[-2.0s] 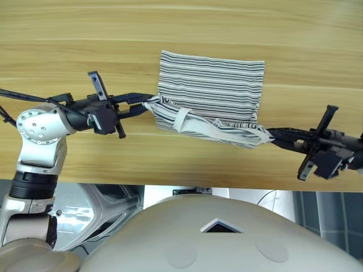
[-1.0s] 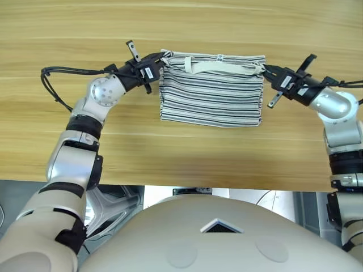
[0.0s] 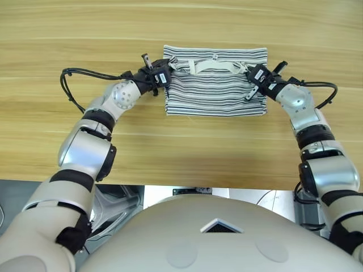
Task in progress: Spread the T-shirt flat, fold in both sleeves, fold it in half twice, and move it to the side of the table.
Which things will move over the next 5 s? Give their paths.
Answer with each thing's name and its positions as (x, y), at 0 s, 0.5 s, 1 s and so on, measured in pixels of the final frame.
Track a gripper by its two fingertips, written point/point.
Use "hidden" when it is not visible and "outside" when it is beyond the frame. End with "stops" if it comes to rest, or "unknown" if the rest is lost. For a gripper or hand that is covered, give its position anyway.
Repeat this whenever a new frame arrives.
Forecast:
black and white striped T-shirt: (216, 82) (212, 80) (210, 79) (208, 78) (207, 77) (207, 87) (205, 112) stops
left gripper: (173, 59)/(173, 62) (158, 44)/(171, 68) (141, 33)/(154, 52) (125, 23)/(136, 36) (117, 19)/(126, 26) (134, 35)/(137, 37) (140, 39)/(142, 41) (145, 43)/(147, 45) (148, 45)/(150, 47) (151, 69)/(152, 71) (154, 91)/(153, 93)
right gripper: (246, 67)/(244, 70) (254, 63)/(238, 74) (254, 52)/(239, 66) (255, 41)/(239, 58) (252, 41)/(240, 57) (237, 92)/(236, 95) (218, 147)/(218, 148) (189, 91)/(189, 92) (210, 70)/(210, 71) (248, 68)/(247, 70) (272, 78)/(271, 80)

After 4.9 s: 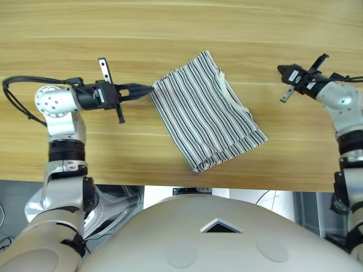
black and white striped T-shirt: (205, 112) (202, 116) (200, 118) (205, 114) (208, 111) stops
left gripper: (154, 88)/(153, 90) (154, 105)/(153, 107) (158, 105)/(158, 107) (170, 91)/(170, 93) (166, 66)/(166, 68) (147, 47)/(148, 61) (157, 98)/(153, 125) (166, 121)/(158, 151) (177, 126)/(168, 154) (183, 128)/(178, 149) (181, 134)/(178, 147)
right gripper: (278, 66)/(277, 68) (247, 125)/(247, 127) (218, 167)/(218, 168) (221, 157)/(221, 159) (222, 148)/(222, 150) (248, 100)/(243, 112) (271, 103)/(265, 130) (263, 119)/(260, 153) (243, 128)/(244, 161) (236, 130)/(240, 158) (235, 140)/(239, 153)

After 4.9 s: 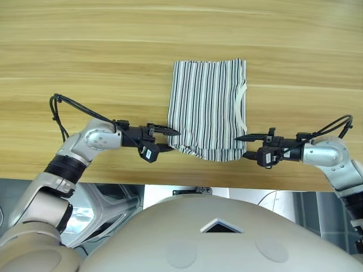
black and white striped T-shirt: (208, 110) (209, 110) (209, 110) (206, 125) (208, 116) (206, 103) (206, 97) (208, 94) (209, 93) (207, 89) (202, 84)
left gripper: (181, 134)/(178, 147) (181, 134)/(179, 147) (180, 141)/(179, 145) (172, 146)/(171, 151) (172, 120)/(172, 125) (175, 87)/(174, 94) (181, 72)/(180, 77) (188, 64)/(187, 69) (190, 61)/(192, 74) (185, 49)/(190, 75) (171, 41)/(184, 74)
right gripper: (235, 139)/(239, 154) (235, 146)/(239, 151) (235, 147)/(239, 151) (240, 153)/(244, 159) (241, 135)/(244, 141) (246, 98)/(247, 104) (242, 94)/(242, 99) (238, 92)/(237, 98) (242, 83)/(236, 97) (254, 72)/(236, 86) (272, 59)/(259, 65)

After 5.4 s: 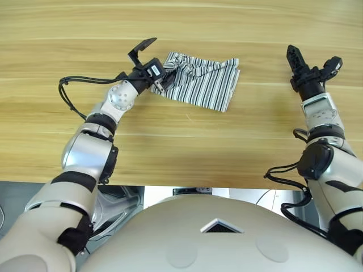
black and white striped T-shirt: (197, 81) (197, 81) (197, 81) (198, 81) (200, 84) (202, 88) (201, 90) (201, 92) (200, 105) (199, 106) (197, 104)
left gripper: (157, 38)/(176, 74) (168, 56)/(179, 74) (171, 58)/(173, 64) (184, 72)/(184, 73) (195, 80)/(195, 81) (204, 89)/(204, 91) (202, 90)/(202, 92) (200, 94)/(200, 96) (198, 100)/(198, 102) (180, 88)/(180, 90) (157, 73)/(157, 74)
right gripper: (291, 47)/(290, 45) (268, 50)/(254, 50) (219, 66)/(212, 75) (210, 80)/(210, 82) (203, 98)/(203, 100) (209, 100)/(209, 102) (208, 89)/(208, 91) (206, 98)/(206, 99) (205, 111)/(205, 113) (203, 115)/(203, 116) (201, 116)/(201, 117)

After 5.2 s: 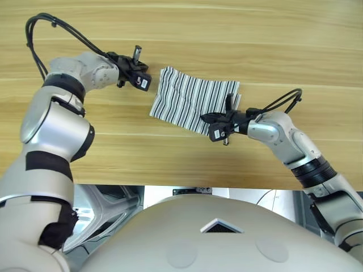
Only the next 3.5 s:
black and white striped T-shirt: (196, 103) (198, 105) (198, 102) (272, 90) (331, 88) (337, 91) (339, 90) (341, 90)
left gripper: (148, 66)/(148, 68) (104, 11)/(107, 11) (80, 0)/(82, 0) (73, 21)/(75, 22) (70, 46)/(72, 47) (69, 52)/(71, 53) (79, 47)/(81, 48) (87, 44)/(88, 45)
right gripper: (200, 116)/(200, 118) (213, 78)/(213, 81) (198, 85)/(198, 87) (276, 75)/(275, 77) (347, 68)/(344, 68) (341, 40)/(339, 40) (279, 5)/(277, 5) (260, 25)/(258, 25)

